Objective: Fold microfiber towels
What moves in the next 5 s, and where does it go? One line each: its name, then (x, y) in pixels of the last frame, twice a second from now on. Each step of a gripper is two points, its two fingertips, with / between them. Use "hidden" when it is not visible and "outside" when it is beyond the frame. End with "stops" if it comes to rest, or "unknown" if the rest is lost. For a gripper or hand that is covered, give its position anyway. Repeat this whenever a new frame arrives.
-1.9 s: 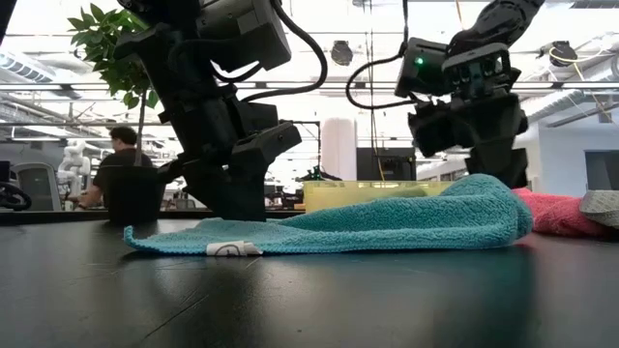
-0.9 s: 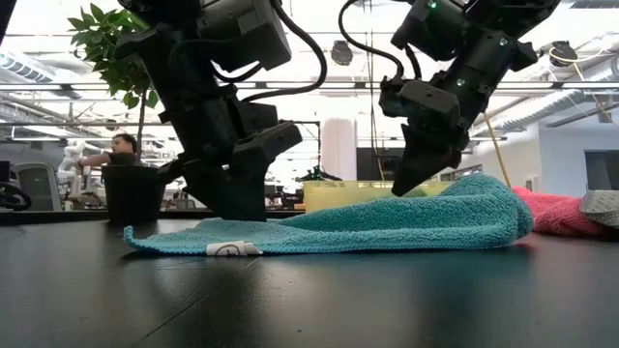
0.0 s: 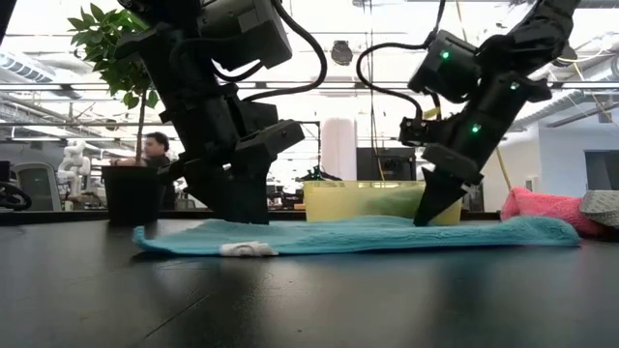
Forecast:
teal microfiber towel: (353, 236) (355, 236) (355, 236) (327, 246) (309, 251) stops
left gripper: (263, 225)/(248, 224) (263, 225)/(248, 224) (263, 225)/(248, 224) (253, 228)/(236, 227) (240, 214)/(237, 210) (225, 195)/(245, 191) (193, 209)/(220, 210) (166, 218)/(194, 217) (186, 208)/(193, 206) (175, 215)/(183, 213) (165, 223)/(172, 221)
right gripper: (415, 225)/(423, 225) (408, 178)/(416, 178) (460, 228)/(474, 228) (507, 237)/(528, 237) (499, 220)/(518, 222) (421, 189)/(430, 194) (377, 182)/(384, 186) (366, 160)/(371, 168) (370, 146)/(371, 163) (368, 142)/(368, 161) (366, 138)/(365, 158)

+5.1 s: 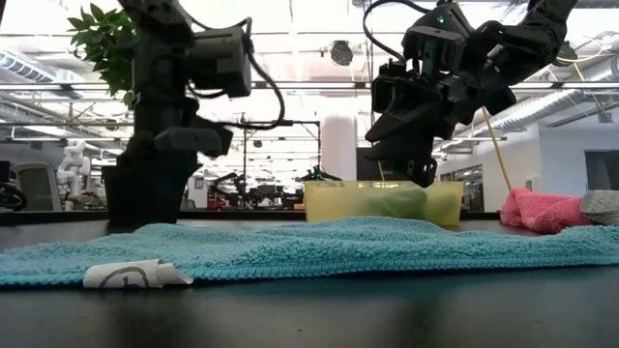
teal microfiber towel: (309, 249) (307, 249) (305, 249) (289, 239) (276, 228) (277, 242) (281, 245) stops
left gripper: (162, 224)/(170, 222) (173, 218)/(181, 216) (184, 211)/(191, 209) (201, 170)/(207, 165) (173, 145)/(182, 140) (167, 182)/(179, 177) (176, 209)/(189, 205) (171, 213)/(184, 208) (167, 216)/(179, 211) (163, 218)/(176, 213) (160, 219)/(173, 215)
right gripper: (366, 137)/(365, 158) (365, 139)/(364, 159) (364, 142)/(364, 161) (366, 161)/(370, 178) (368, 162)/(372, 179) (363, 138)/(366, 150) (343, 159)/(348, 163) (361, 178)/(369, 178) (354, 170)/(362, 170) (346, 156)/(352, 159) (390, 192)/(397, 193)

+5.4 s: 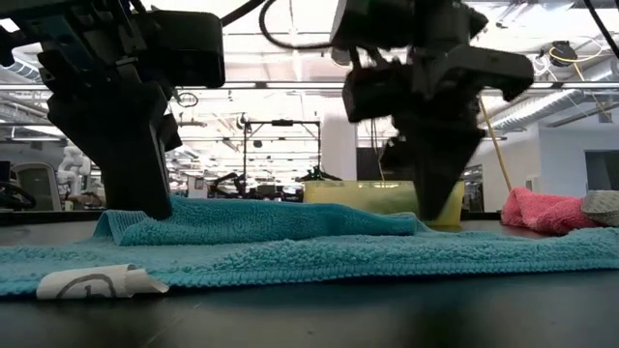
teal microfiber towel: (285, 248) (285, 248) (285, 248) (285, 248) (285, 248) (289, 248) (297, 247) (302, 245) (301, 231) (300, 210) (303, 217)
left gripper: (158, 220)/(170, 216) (155, 220)/(168, 216) (156, 220)/(169, 216) (157, 220)/(169, 216) (157, 220)/(169, 216) (155, 221)/(168, 216) (152, 221)/(164, 216) (148, 207)/(160, 202) (129, 164)/(143, 159) (57, 126)/(67, 119) (0, 150)/(3, 142)
right gripper: (425, 220)/(432, 219) (378, 193)/(388, 193) (373, 205)/(385, 202) (372, 214)/(385, 211) (378, 215)/(387, 215) (399, 211)/(408, 211) (443, 205)/(454, 205) (466, 194)/(477, 195) (462, 156)/(475, 157) (496, 126)/(511, 128) (535, 164)/(553, 168)

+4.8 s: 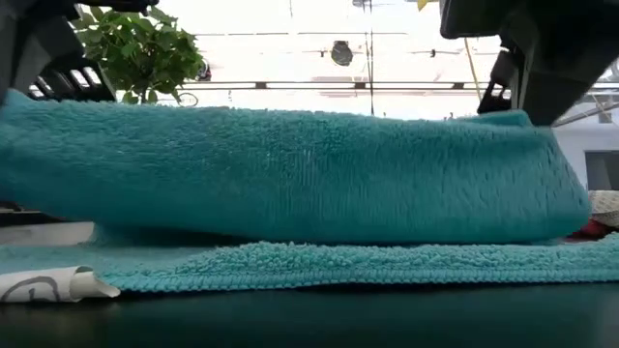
teal microfiber towel: (300, 200) (308, 242) (309, 264) (309, 270) (309, 273) (320, 272) (369, 239) (397, 231) stops
left gripper: (0, 108)/(5, 101) (0, 211)/(1, 204) (0, 205)/(0, 200) (53, 208)/(62, 203) (120, 220)/(139, 216) (136, 238)/(156, 235) (174, 228)/(190, 225) (173, 211)/(188, 206) (228, 162)/(239, 156) (239, 157)/(249, 151) (240, 163)/(250, 156)
right gripper: (527, 124)/(544, 127) (547, 225)/(566, 229) (605, 235)/(609, 239) (608, 220)/(617, 223) (595, 204)/(616, 206) (583, 223)/(602, 225) (510, 216)/(527, 216) (473, 190)/(485, 191) (436, 151)/(445, 153) (475, 159)/(485, 161) (533, 179)/(545, 181)

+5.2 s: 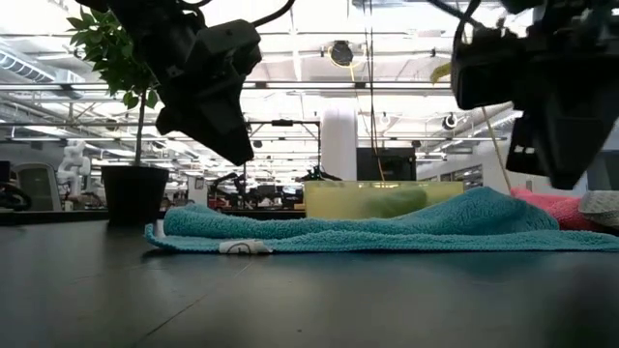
teal microfiber towel: (397, 231) (397, 231) (397, 231) (397, 231) (411, 231) (426, 232) (431, 232) (420, 232) (416, 232) (416, 232) (408, 231)
left gripper: (240, 165)/(251, 159) (244, 184)/(256, 178) (246, 225)/(259, 223) (246, 225)/(259, 223) (244, 225)/(258, 223) (243, 225)/(257, 223) (236, 224)/(251, 223) (221, 223)/(236, 221) (215, 223)/(230, 221) stops
right gripper: (556, 187)/(569, 189) (479, 189)/(489, 192) (455, 198)/(466, 200) (461, 208)/(474, 210) (481, 209)/(494, 210) (501, 210)/(513, 211) (512, 209)/(524, 209) (502, 207)/(514, 207) (503, 183)/(514, 184) (532, 200)/(544, 201) (524, 219)/(536, 219)

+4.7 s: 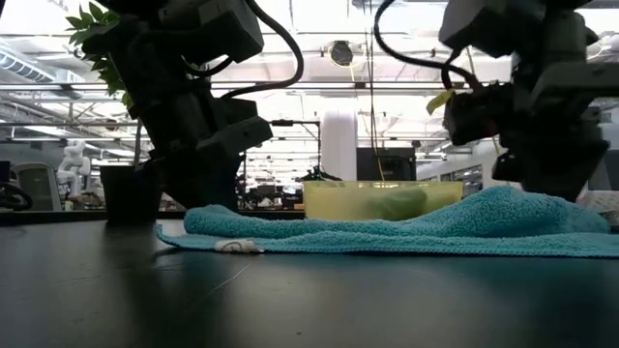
teal microfiber towel: (416, 232) (403, 230) (399, 229) (399, 229) (399, 228) (399, 228) (399, 228) (399, 228) (399, 228) (394, 228) (387, 228)
left gripper: (215, 223)/(230, 221) (212, 223)/(228, 221) (210, 223)/(227, 221) (210, 223)/(226, 221) (209, 223)/(225, 221) (209, 223)/(224, 221) (209, 223)/(224, 221) (209, 223)/(224, 221) (209, 223)/(224, 221) (210, 216)/(223, 214) (212, 206)/(221, 202)
right gripper: (546, 222)/(560, 222) (508, 217)/(520, 217) (504, 215)/(515, 215) (522, 217)/(534, 217) (540, 218)/(553, 218) (554, 216)/(567, 216) (564, 211)/(576, 211) (545, 190)/(564, 189) (494, 183)/(516, 181) (479, 217)/(491, 218) (486, 224)/(503, 224)

